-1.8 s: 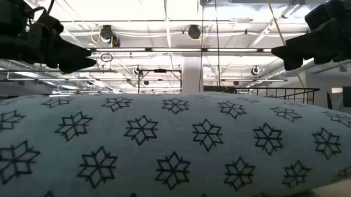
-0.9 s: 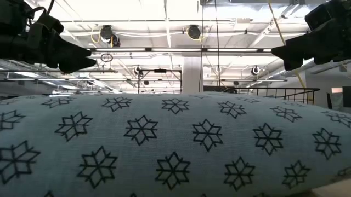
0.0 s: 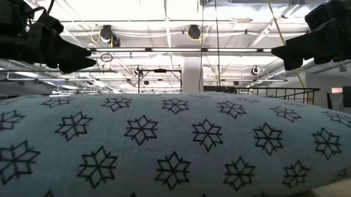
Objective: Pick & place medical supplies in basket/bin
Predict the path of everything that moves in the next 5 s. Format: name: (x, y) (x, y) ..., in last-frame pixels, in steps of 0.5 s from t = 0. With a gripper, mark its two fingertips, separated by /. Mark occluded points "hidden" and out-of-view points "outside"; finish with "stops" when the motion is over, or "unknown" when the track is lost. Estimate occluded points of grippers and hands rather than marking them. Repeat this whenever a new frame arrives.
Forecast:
robot's left gripper: (98, 63)/(92, 53) (98, 63)/(92, 53) (98, 63)/(92, 53) (98, 63)/(92, 53) (98, 63)/(92, 53) (98, 63)/(92, 53) (98, 63)/(92, 53) (98, 63)/(92, 53) (99, 49)/(90, 24) (99, 68)/(96, 40) (102, 87)/(107, 60)

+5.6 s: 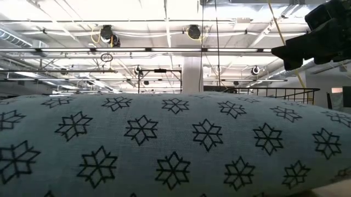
blue snowflake-patterned fabric pad: (173, 148) (173, 148) (172, 149) (174, 147) (175, 144) (154, 98) (119, 22) (149, 4) (172, 9) (179, 21) (180, 26)
robot's left gripper: outside outside (121, 124)/(97, 125) (108, 187)/outside outside (167, 113)/(166, 111) outside outside outside outside (191, 8)/(192, 6)
robot's right gripper: (286, 55)/(275, 61) (286, 55)/(275, 61) (286, 55)/(275, 61) (286, 55)/(275, 61) (286, 55)/(275, 61) (286, 55)/(275, 61) (286, 56)/(275, 62) (286, 56)/(275, 62) (286, 56)/(275, 61) (285, 19)/(274, 30) (264, 24)/(260, 34)

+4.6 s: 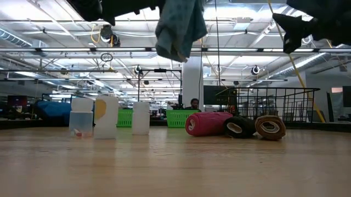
blue snowflake-patterned fabric pad: (180, 23) (180, 26) (180, 29) (179, 33) (178, 37) (187, 40) (207, 40) (236, 52) (251, 72) (260, 87) (254, 86)
robot's left gripper: outside (189, 9)/(190, 8) (186, 6)/(187, 5) (186, 11)/(188, 10) (186, 17)/(188, 16) (184, 21)/(189, 19) outside (135, 4)/outside (140, 13)/(146, 6) stops
robot's right gripper: (286, 12)/(275, 24) (256, 14)/(252, 27) outside/(211, 5) outside/(192, 4) (179, 5)/(186, 15) (188, 8)/(189, 9) (208, 10)/(209, 11) (240, 27)/(242, 27) (245, 54)/(246, 55) (259, 79)/(262, 79) (251, 67)/(253, 68)

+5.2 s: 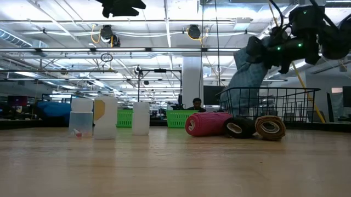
blue snowflake-patterned fabric pad: (247, 84) (252, 91) (255, 93) (259, 95) (267, 100) (269, 101) (271, 102) (271, 102) (272, 103) (273, 106) (275, 106)
robot's right gripper: (248, 64)/(249, 64) (247, 83)/(250, 83) (253, 85)/(266, 82) (264, 75)/(279, 69) (279, 89)/(293, 79) (264, 84)/(278, 78) (256, 64)/(269, 61) (265, 86)/(269, 83) (269, 112)/(269, 112) (277, 123)/(277, 123) (273, 108)/(273, 108)

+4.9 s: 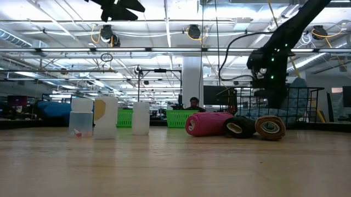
robot's left gripper: (140, 19)/(146, 10) (140, 20)/(147, 12) (129, 37)/(129, 28) (116, 35)/(116, 25) (109, 52)/(106, 42) (101, 84)/(93, 79) (89, 86)/(75, 78) (92, 94)/(78, 89) (87, 107)/(72, 106) (90, 106)/(77, 105) (92, 111)/(78, 111)
robot's right gripper: (274, 114)/(275, 114) (257, 81)/(257, 81) (224, 53)/(224, 53) (238, 48)/(238, 48) (265, 41)/(265, 41) (266, 52)/(266, 52) (265, 68)/(265, 68) stops

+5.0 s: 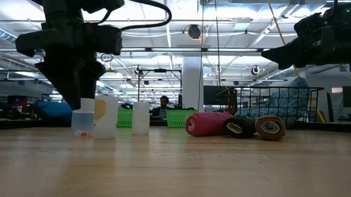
clear pill bottle with white cap: (83, 118) (83, 118) (111, 79) (128, 63) (126, 84) (125, 105) (124, 115) (124, 117) hidden hidden hidden
robot's left gripper: (92, 111)/(78, 111) (92, 112)/(83, 112) (97, 92)/(92, 89) (137, 48)/(141, 45) (124, 75)/(129, 74) (123, 104)/(129, 104) (122, 112)/(129, 113) (122, 113)/(128, 113) (121, 113)/(128, 113) (121, 115)/(128, 116) (119, 115)/(130, 116)

